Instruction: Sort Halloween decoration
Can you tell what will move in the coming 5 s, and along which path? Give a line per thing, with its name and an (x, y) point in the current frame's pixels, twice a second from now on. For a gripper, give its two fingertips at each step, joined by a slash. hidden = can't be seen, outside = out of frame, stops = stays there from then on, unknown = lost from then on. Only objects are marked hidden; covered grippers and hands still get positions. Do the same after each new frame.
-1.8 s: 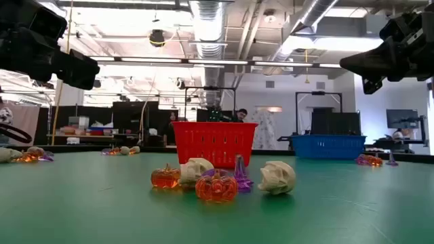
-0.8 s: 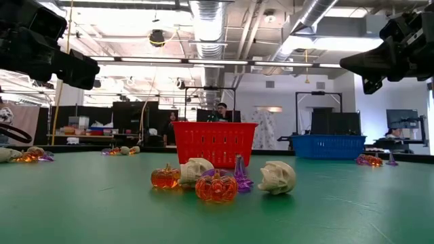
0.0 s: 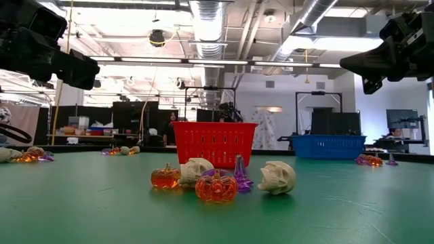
robot's left gripper: (95, 70)/(77, 64) (95, 70)/(77, 64) (95, 70)/(77, 64) (95, 70)/(77, 64) (95, 70)/(77, 63) (95, 70)/(77, 64) (95, 70)/(77, 64) (103, 46)/(88, 35) (122, 17)/(115, 5) (176, 16)/(171, 9) (188, 28)/(182, 20)
robot's right gripper: (338, 69)/(337, 70) (338, 69)/(337, 70) (338, 69)/(337, 70) (338, 69)/(337, 70) (338, 69)/(337, 70) (337, 69)/(337, 70) (337, 69)/(336, 70) (337, 46)/(336, 47) (330, 67)/(330, 68) (316, 84)/(314, 87) (286, 92)/(273, 96)

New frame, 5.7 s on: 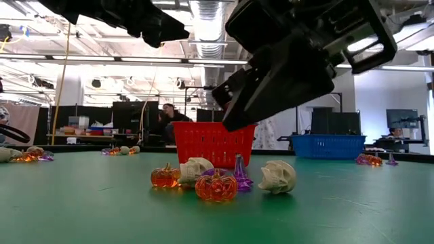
red plastic basket: (214, 144) (214, 144) (223, 144) stops
orange pumpkin: (366, 160) (366, 160) (366, 160) (366, 160) (366, 160) (366, 160) (366, 160) (366, 160) (365, 159) (363, 159) (356, 159)
robot's right gripper: (252, 109)/(230, 121) (251, 113)/(228, 125) (267, 88)/(250, 95) (331, 127)/(328, 127) (361, 145)/(362, 143) (371, 151)/(371, 149) (372, 151)/(373, 149) (373, 151)/(376, 150) (379, 160)/(384, 158) (381, 166)/(385, 163) (374, 159)/(374, 159)

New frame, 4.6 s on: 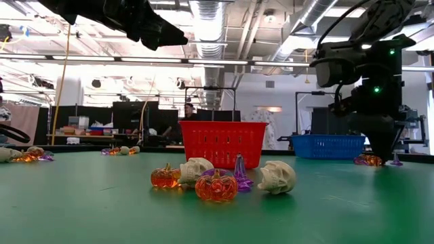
purple witch hat: (359, 159) (358, 159) (357, 159) (357, 159) (357, 159) (357, 159) (357, 159) (355, 154) (352, 149) (342, 136) (329, 122)
orange pumpkin: (363, 159) (353, 159) (347, 159) (347, 159) (347, 159) (347, 159) (347, 159) (345, 159) stops
robot's right gripper: (381, 166)/(385, 163) (369, 155)/(369, 155) (347, 137)/(348, 136) (356, 147)/(359, 145) (355, 148)/(358, 145) (357, 154)/(360, 151) (354, 154)/(357, 151) (358, 158)/(360, 155) (361, 158)/(362, 157) (342, 129)/(342, 129) (333, 120)/(333, 119)

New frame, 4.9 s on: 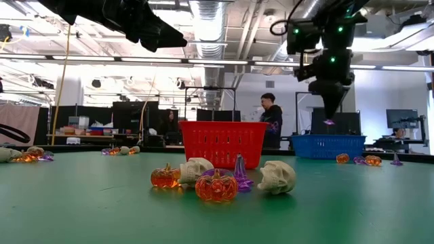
robot's left gripper: (186, 43)/(183, 39) (185, 46)/(181, 42) (178, 43)/(176, 41) (111, 110)/(112, 107) (67, 134)/(61, 132) (54, 134)/(46, 134) (43, 147)/(36, 148) (40, 157)/(33, 158) (32, 158)/(24, 159) (35, 157)/(28, 159) (39, 157)/(36, 157)
robot's right gripper: (332, 119)/(332, 119) (330, 121)/(332, 120) (316, 115)/(320, 113) (270, 68)/(270, 68) (275, 64)/(274, 65) (274, 63)/(273, 64) (274, 64)/(274, 64) stops

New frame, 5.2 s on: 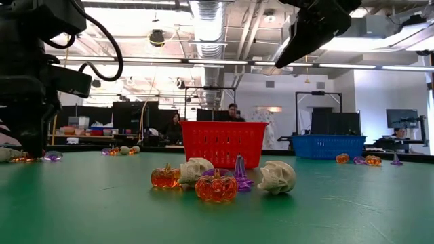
orange pumpkin: (33, 155) (34, 155) (30, 121) (24, 70) hidden hidden hidden hidden hidden hidden hidden
robot's left gripper: (39, 156)/(36, 157) (27, 167)/(22, 169) (56, 138)/(49, 137) outside outside outside outside outside outside (4, 148)/outside (6, 152)/outside
robot's right gripper: (277, 67)/(276, 68) (276, 67)/(275, 67) (277, 67)/(276, 68) (279, 69)/(278, 69) (274, 74)/(274, 73) (262, 76)/(264, 74) (254, 67)/(256, 66) (256, 57)/(256, 57) (259, 63)/(258, 62) stops

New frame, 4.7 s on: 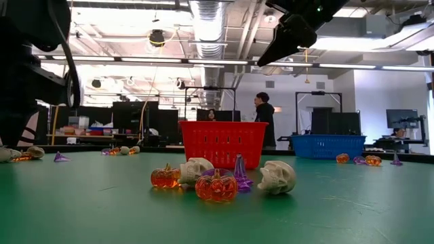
purple witch hat: hidden hidden hidden (43, 112) (154, 107) (234, 100) (268, 92) (299, 101) (312, 115) hidden hidden
white skull: (1, 155) (4, 155) (8, 155) (16, 155) stops
white skull: (11, 155) (13, 155) (18, 155) (28, 155) stops
robot's left gripper: (6, 150)/outside (2, 153)/outside outside (45, 111)/(45, 111) (204, 83)/(204, 83) (239, 83)/(239, 83) (266, 93)/(266, 93) (310, 109)/(310, 109) (310, 120)/(312, 120) (278, 111)/(283, 111) (190, 61)/(192, 60)
robot's right gripper: (258, 66)/(259, 65) (258, 66)/(258, 65) (258, 66)/(258, 65) (261, 69)/(260, 67) (269, 73)/(268, 72) (297, 88)/(297, 85) (314, 82)/(315, 80) (315, 75)/(319, 72) (320, 76)/(324, 73) (319, 76)/(324, 73) (314, 78)/(317, 77)

